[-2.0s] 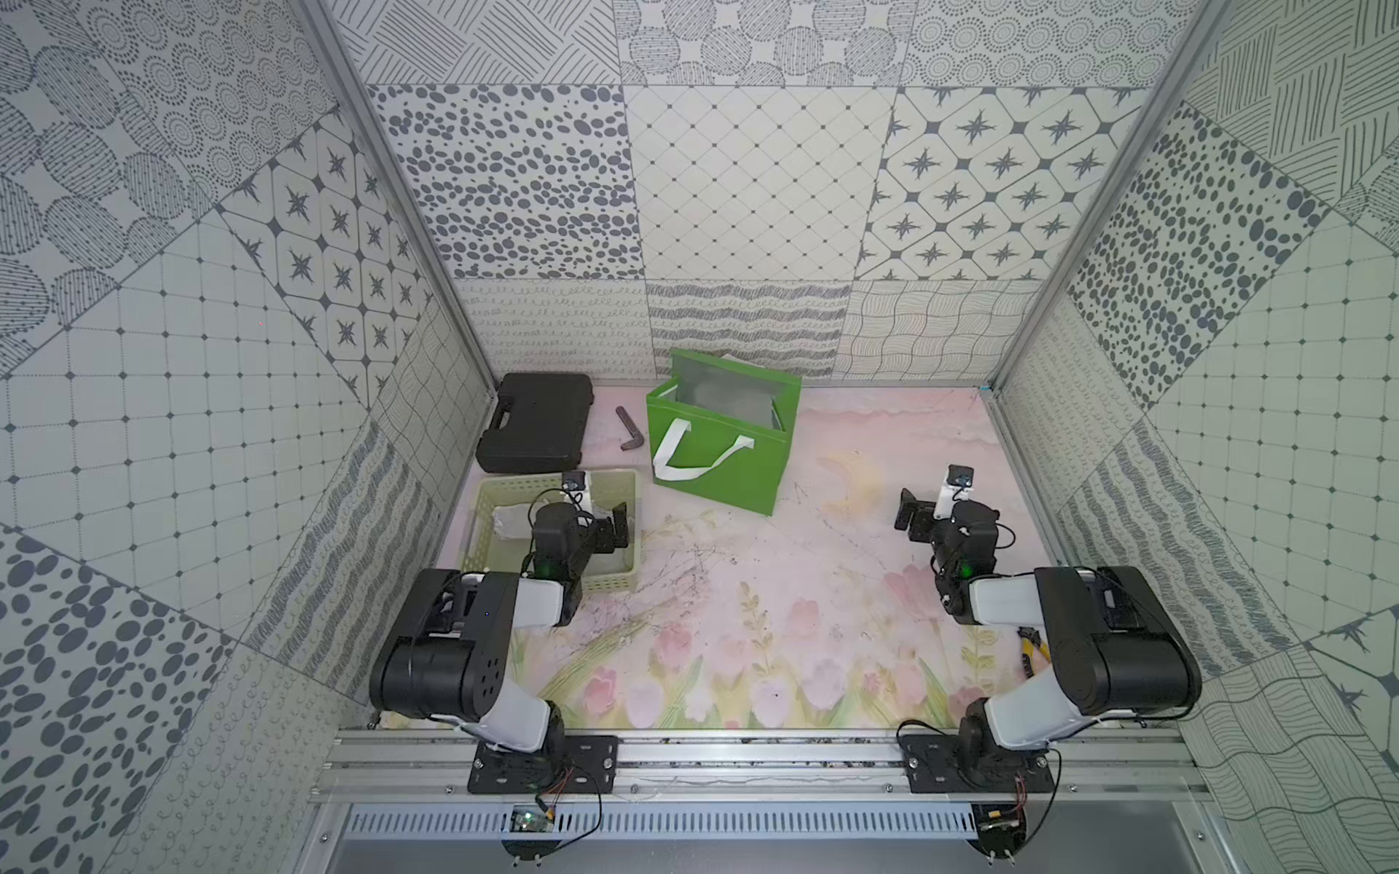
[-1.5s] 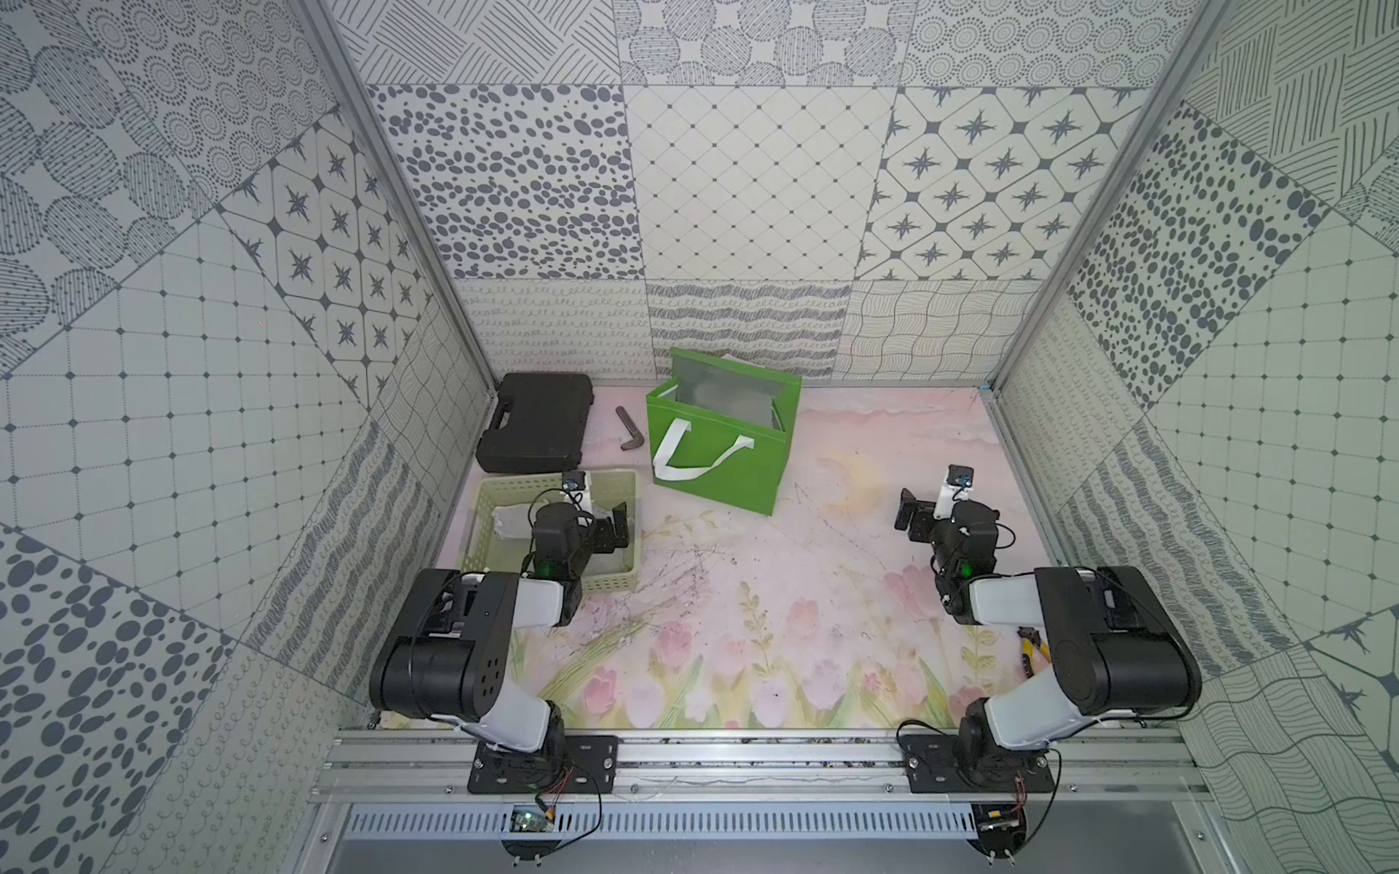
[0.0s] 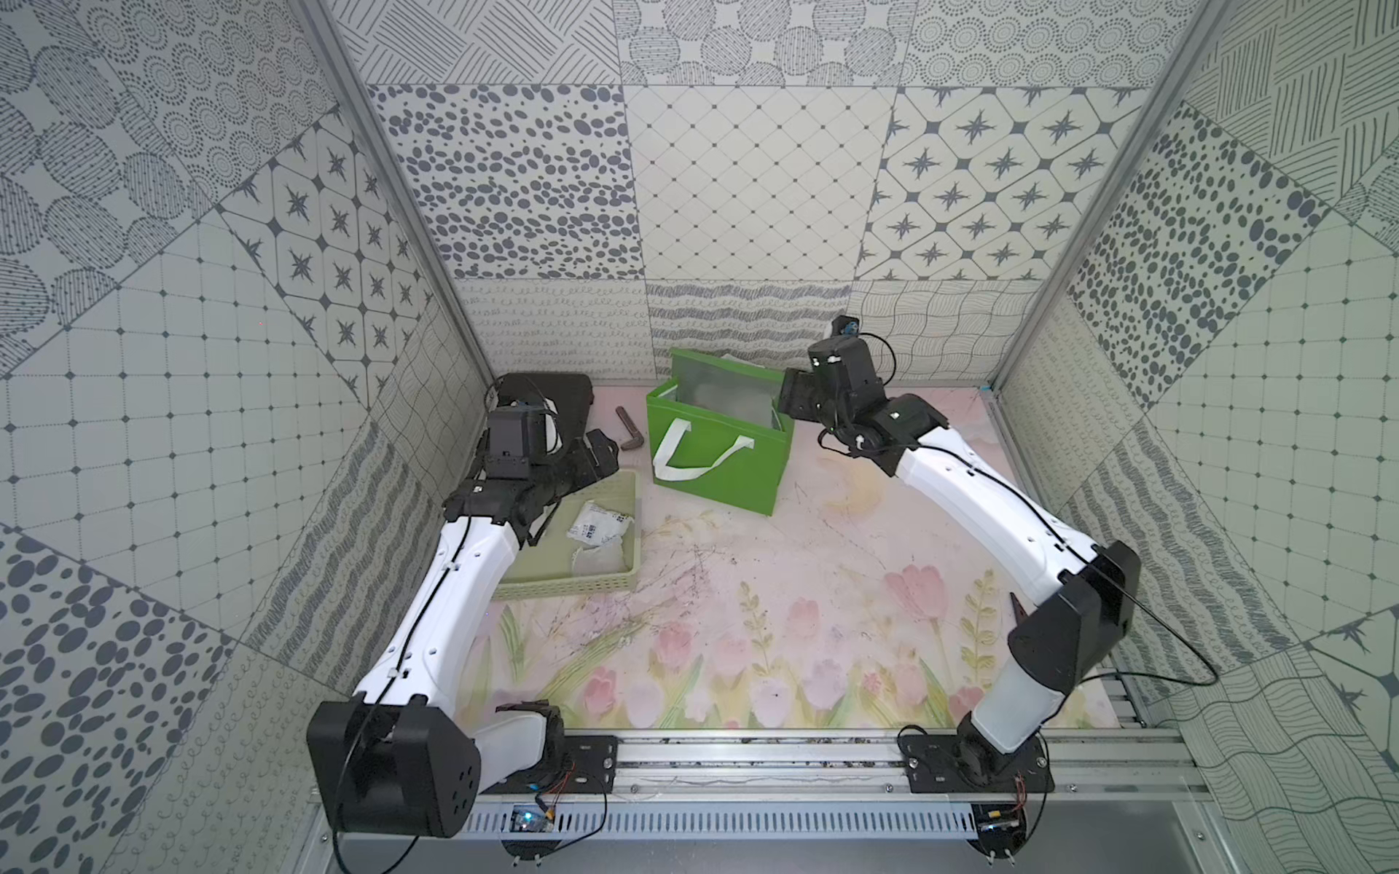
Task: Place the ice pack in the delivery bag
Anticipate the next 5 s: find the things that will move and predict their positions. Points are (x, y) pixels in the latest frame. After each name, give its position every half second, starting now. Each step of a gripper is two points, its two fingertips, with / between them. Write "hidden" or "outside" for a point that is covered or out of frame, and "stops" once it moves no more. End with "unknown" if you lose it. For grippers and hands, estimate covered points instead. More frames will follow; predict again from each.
green insulated delivery bag: (724, 433) (743, 449) (762, 466) (790, 500) (800, 526) (799, 525) (802, 529) stops
left gripper: (614, 461)/(597, 435) (622, 464)/(604, 438) (629, 468)/(610, 442) (637, 475)/(619, 448) (642, 500)/(629, 472) (640, 518)/(623, 493) (637, 530)/(604, 521) (634, 542)/(585, 549) (634, 520)/(572, 536) (633, 506)/(569, 539) (615, 511)/(562, 551)
right gripper: (776, 409)/(789, 417) (796, 425)/(808, 432) (816, 441)/(826, 446) (844, 465)/(852, 469) (850, 469)/(857, 476) (842, 469)/(849, 476) (845, 476)/(851, 484) (848, 484)/(854, 492) stops

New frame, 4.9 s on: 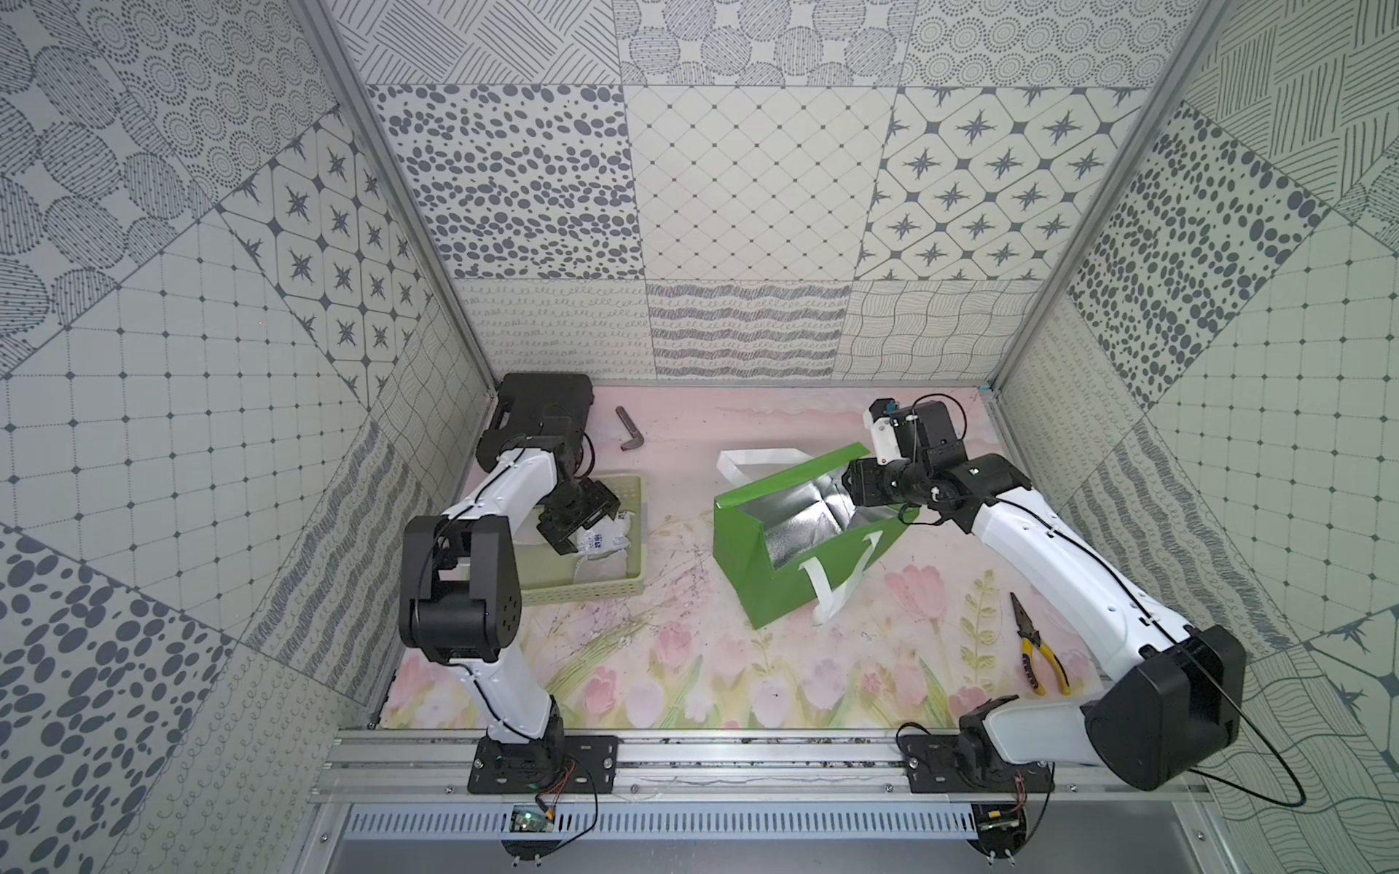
white ice pack with blue print: (603, 535) (610, 529) (612, 520) (618, 526) (616, 523) (617, 531) (619, 529) (620, 524) (625, 517) stops
translucent grey ice pack: (601, 566) (604, 566) (605, 556) (610, 555) (610, 555) (610, 555) (612, 550) (616, 547) stops
left gripper: (614, 511)/(560, 551) (621, 508)/(574, 552) (625, 499)/(579, 544) (636, 501)/(586, 544) (638, 486)/(581, 518) (634, 524)/(575, 550) (643, 520)/(581, 535) (644, 517)/(584, 530) (642, 509)/(589, 520) (641, 504)/(592, 515) (645, 489)/(593, 504)

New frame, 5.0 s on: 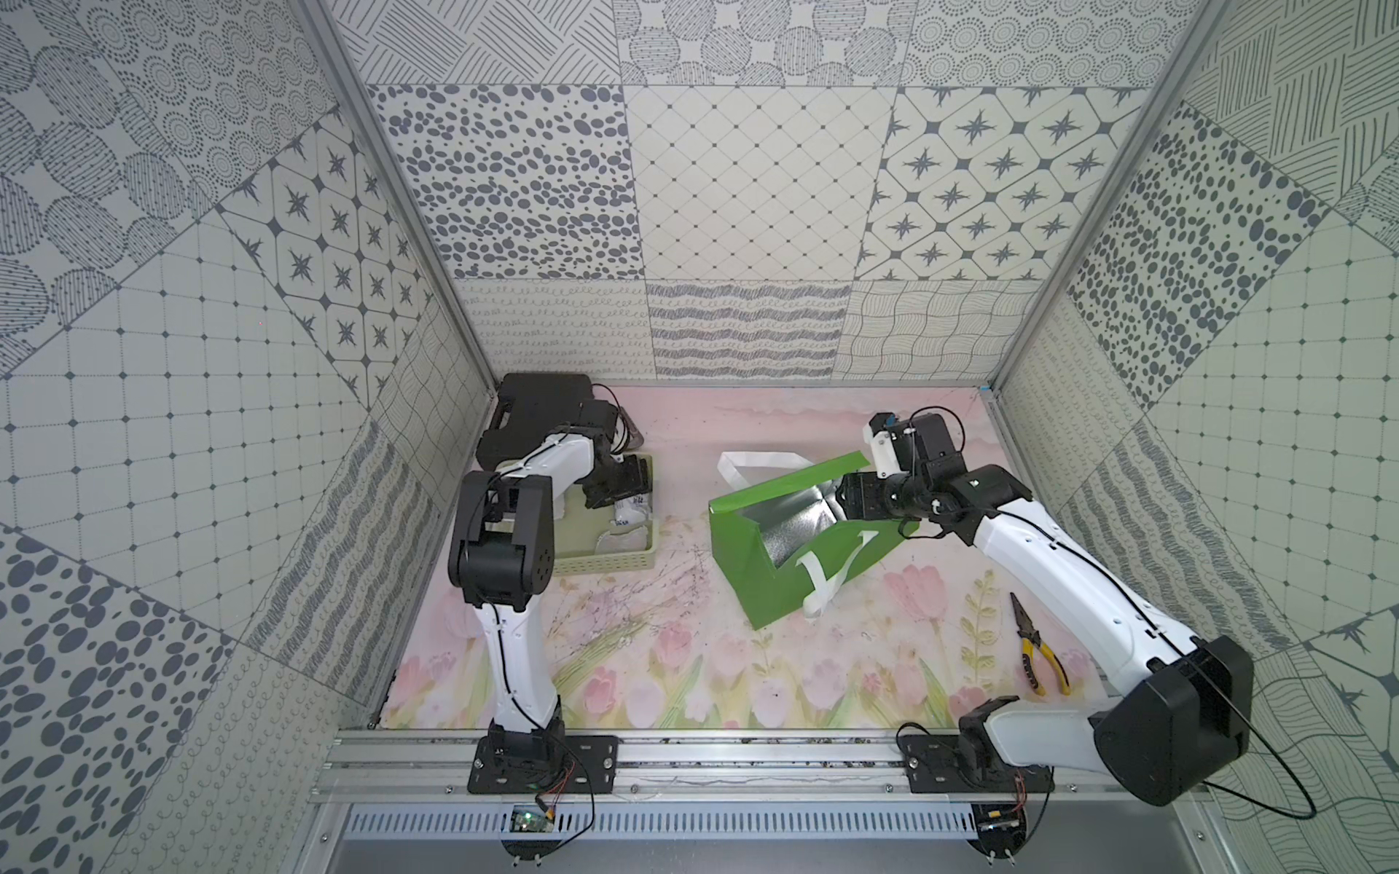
white ice pack with blue print: (630, 509) (636, 500) (623, 505) (647, 479) (726, 496) (793, 514) hidden hidden hidden hidden hidden
left gripper: (645, 489)/(592, 505) (647, 485)/(603, 496) (632, 489)/(605, 496) (659, 464)/(642, 468) (746, 481)/(730, 485) (815, 497)/(799, 503) (831, 519)/(808, 526) (784, 508)/(766, 501) (714, 476)/(708, 449) (663, 470)/(646, 453) (625, 482)/(582, 494)
right gripper: (837, 503)/(844, 511) (837, 503)/(844, 511) (837, 503)/(844, 511) (856, 504)/(863, 513) (869, 508)/(875, 516) (872, 509)/(879, 518) (872, 509)/(879, 518) (869, 508)/(876, 516) stops

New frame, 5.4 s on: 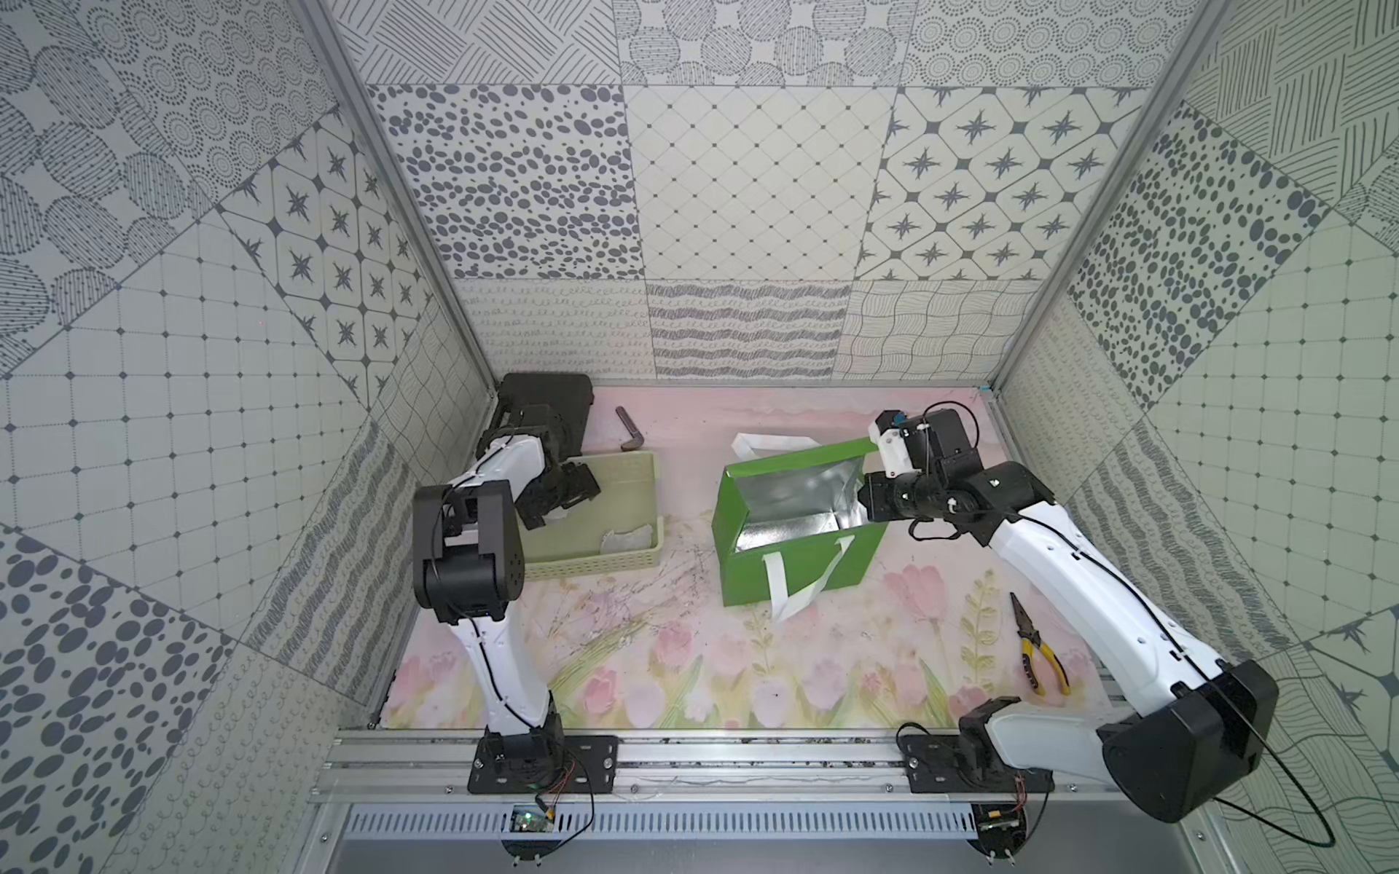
white ice pack: (546, 509) (561, 514) (576, 519) (598, 523) (595, 527) (590, 524) (595, 513) (601, 521) (608, 520) (608, 518) (608, 531)
left gripper: (595, 492)/(531, 527) (606, 492)/(541, 527) (616, 492)/(551, 527) (635, 489)/(568, 518) (631, 520)/(560, 531) (625, 531)/(557, 527) (625, 518)/(566, 511) (630, 516)/(576, 518) (630, 503)/(577, 513) (632, 487)/(571, 496) (630, 518)/(566, 527)

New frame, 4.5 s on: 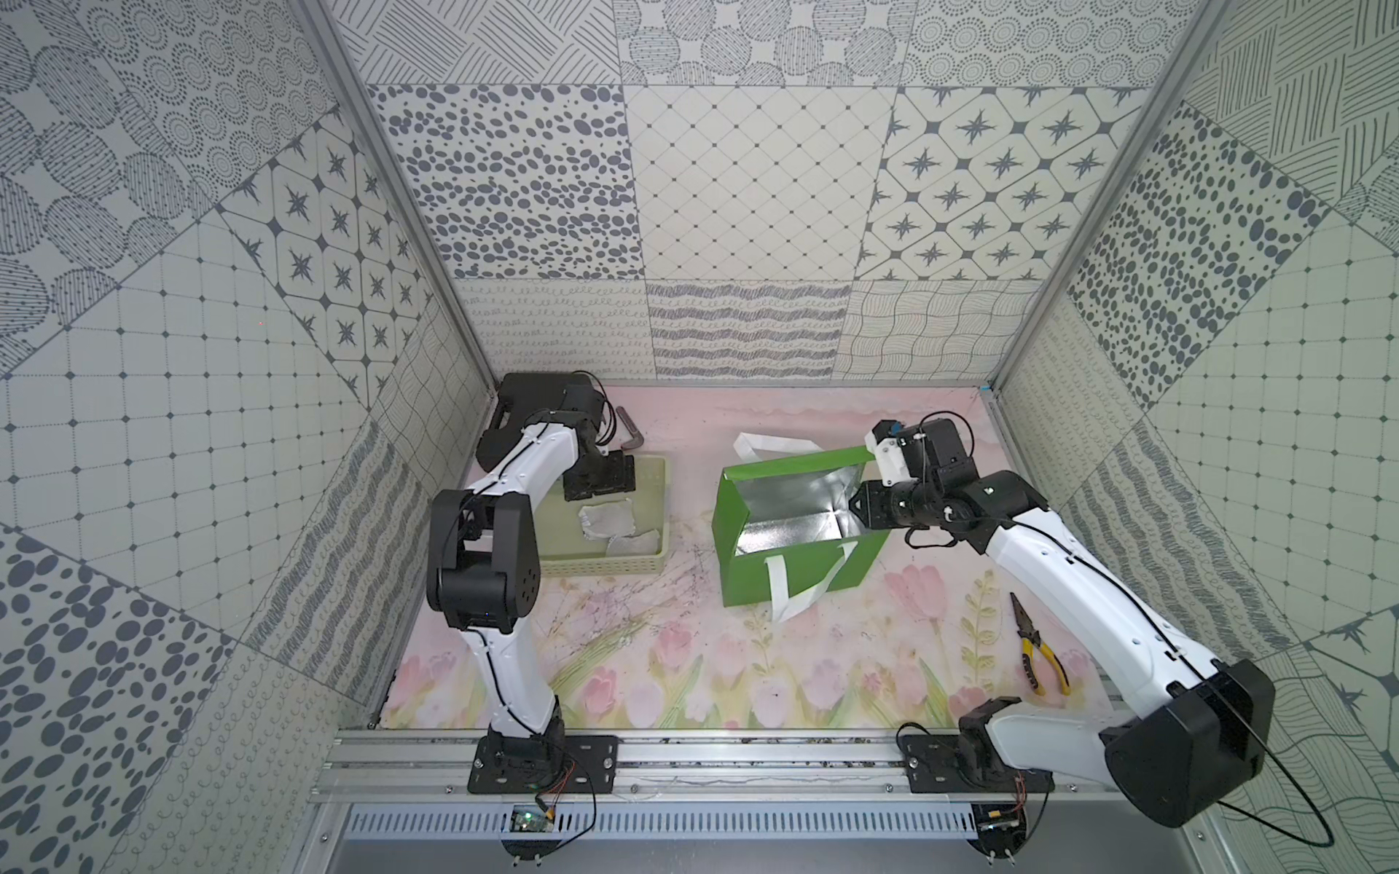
white ice pack: (608, 518) (608, 531) (608, 541) (608, 551) (609, 548) (608, 545) (605, 547) (605, 544) (622, 521) (687, 478) (776, 476)
left gripper: (632, 487)/(571, 496) (630, 518)/(566, 527) (629, 531)/(571, 537) (628, 545)/(575, 547) (623, 538)/(570, 541) (625, 530)/(565, 536) (636, 530)/(572, 535) (631, 526)/(586, 529) (644, 503)/(618, 505) (717, 463)/(700, 466) (821, 497)/(799, 498)

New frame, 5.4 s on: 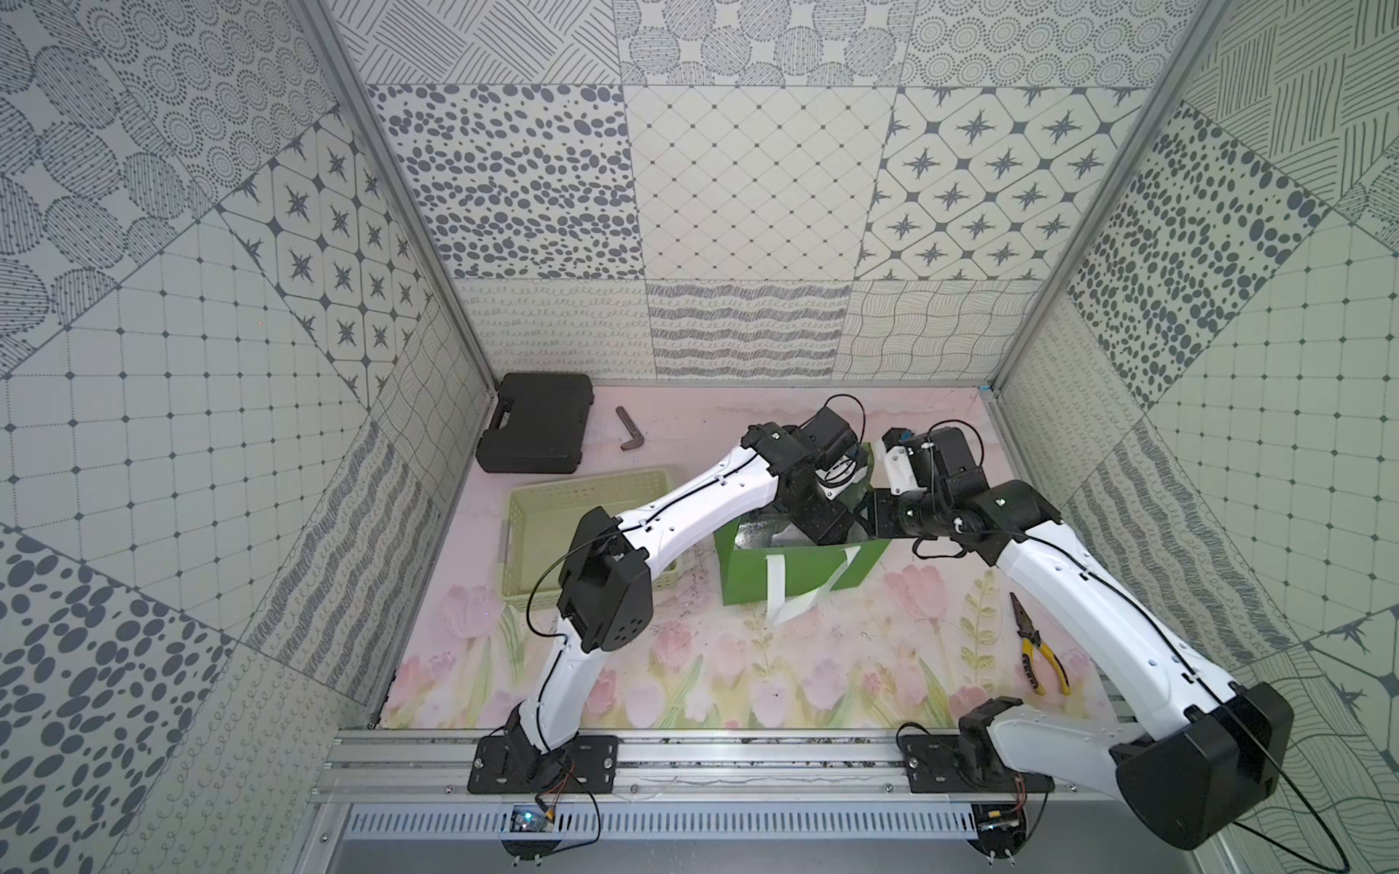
left gripper: (837, 540)/(809, 540) (808, 516)/(809, 487) (703, 525)/(708, 489) (669, 544)/(639, 522) (669, 562)/(599, 557) (651, 535)/(584, 540) (646, 516)/(575, 528) (656, 516)/(588, 524) (656, 541)/(589, 548) (651, 558)/(592, 562) (645, 555)/(595, 557)

